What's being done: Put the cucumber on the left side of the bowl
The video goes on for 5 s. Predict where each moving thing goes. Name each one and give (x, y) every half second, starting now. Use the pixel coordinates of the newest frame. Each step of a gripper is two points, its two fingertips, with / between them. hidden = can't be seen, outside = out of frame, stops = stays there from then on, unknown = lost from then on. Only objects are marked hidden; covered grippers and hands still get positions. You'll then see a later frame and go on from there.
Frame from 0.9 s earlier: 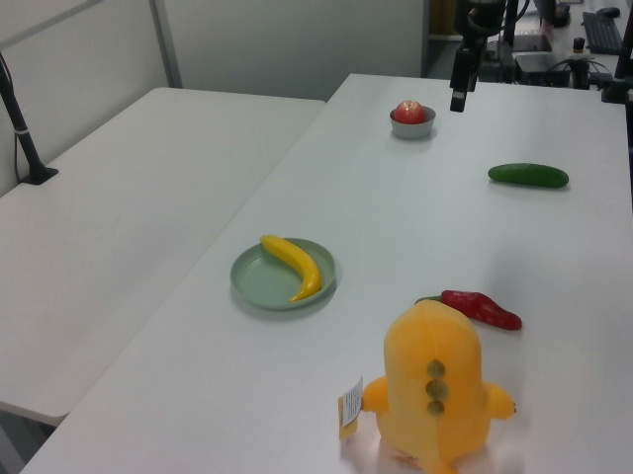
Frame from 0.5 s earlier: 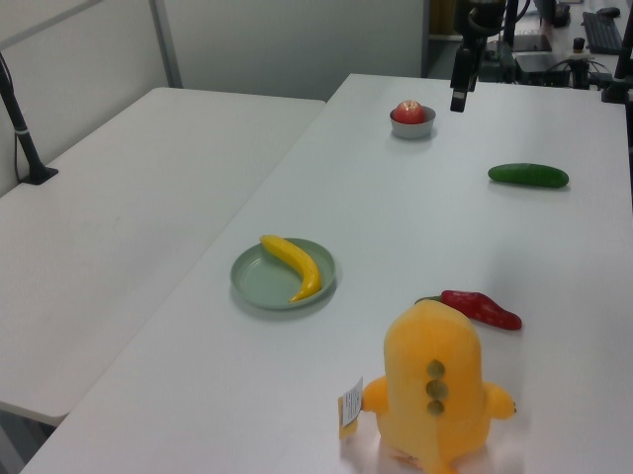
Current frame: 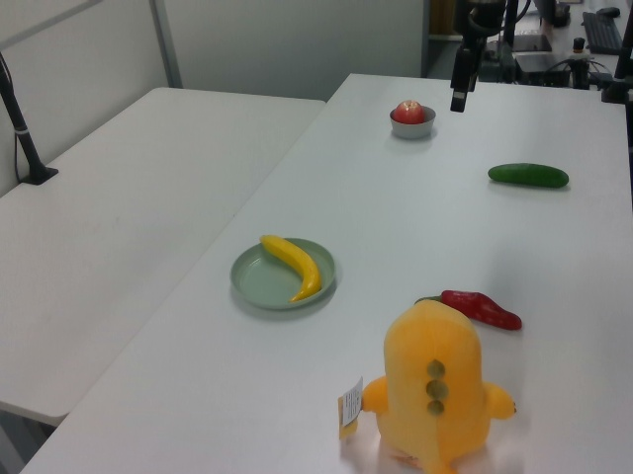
green cucumber: (528, 175) (528, 175) (528, 175) (528, 175) (528, 175) (528, 174) (525, 173) (500, 155) (442, 129) (405, 141) (396, 144)
gripper: (467, 92)/(457, 111) (466, 94)/(457, 113) (473, 99)/(473, 118) (496, 79)/(493, 99) (509, 117)/(505, 139) (523, 148)/(520, 171) (531, 169)/(530, 181) (504, 149)/(500, 160) (446, 125)/(440, 134) (405, 139)/(399, 149) (400, 140)/(394, 151)

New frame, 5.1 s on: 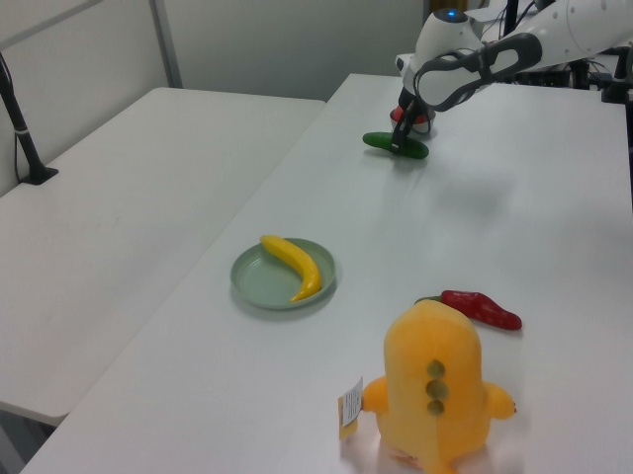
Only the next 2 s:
gripper: (402, 139)/(395, 151) (406, 118)/(394, 137) (425, 79)/(408, 93) (480, 36)/(455, 42) (512, 26)/(489, 34)

